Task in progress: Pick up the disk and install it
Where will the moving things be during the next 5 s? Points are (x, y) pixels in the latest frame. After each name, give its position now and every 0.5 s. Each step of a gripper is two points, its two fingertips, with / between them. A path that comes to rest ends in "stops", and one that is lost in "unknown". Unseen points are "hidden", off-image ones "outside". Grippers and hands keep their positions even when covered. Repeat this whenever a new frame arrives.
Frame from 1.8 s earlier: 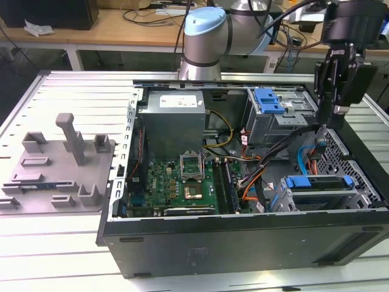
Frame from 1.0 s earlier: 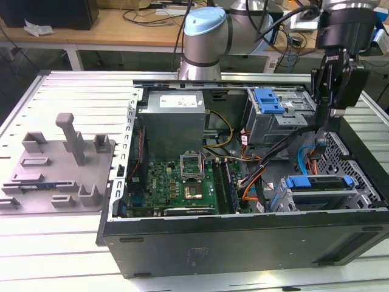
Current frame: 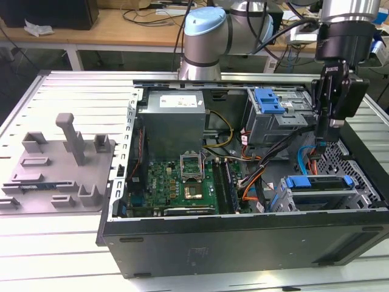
gripper: (324, 137)/(333, 141) (324, 136)/(333, 140) (323, 138)/(331, 141) (323, 139)/(329, 141) (322, 138)/(326, 140) (323, 139)/(327, 140) (322, 140)/(326, 142) (323, 141)/(325, 142) (324, 143)/(325, 143) (325, 143)/(326, 144) (330, 146)/(331, 147)

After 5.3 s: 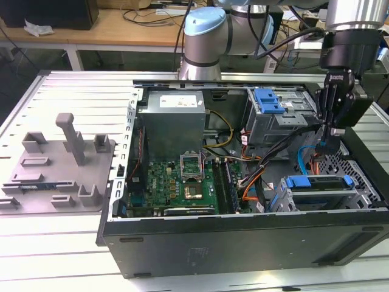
black SATA power connector: (325, 151) (326, 154) (329, 157) (331, 161) (330, 160) (329, 159) (330, 163) (331, 165) stops
gripper: (332, 149)/(333, 150) (331, 152)/(333, 153) (334, 158)/(336, 160) (335, 158)/(337, 160) (332, 154)/(334, 156) (332, 156)/(334, 158) (335, 161)/(337, 164) (335, 161)/(337, 164) (335, 163)/(337, 166) stops

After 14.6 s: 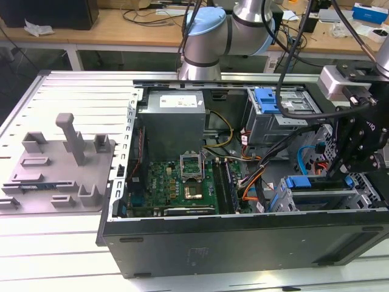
gripper: (337, 173)/(339, 176) (337, 174)/(339, 177) (337, 174)/(338, 177) (336, 174)/(338, 178) (336, 175)/(338, 178) (336, 175)/(337, 179) (336, 162)/(346, 180) (337, 160)/(347, 179) (337, 160)/(347, 179) (337, 160)/(347, 179) (339, 154)/(349, 172)

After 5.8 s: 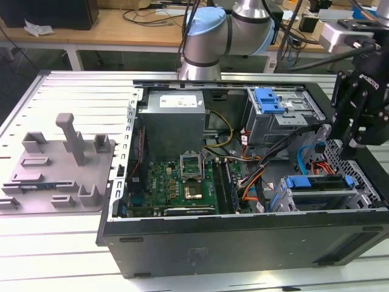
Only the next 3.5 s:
gripper: (337, 139)/(347, 155) (334, 138)/(346, 153) (329, 138)/(340, 152) (321, 139)/(328, 148) (322, 141)/(327, 147) (321, 142)/(326, 148) (321, 144)/(326, 151) (321, 146)/(326, 152)

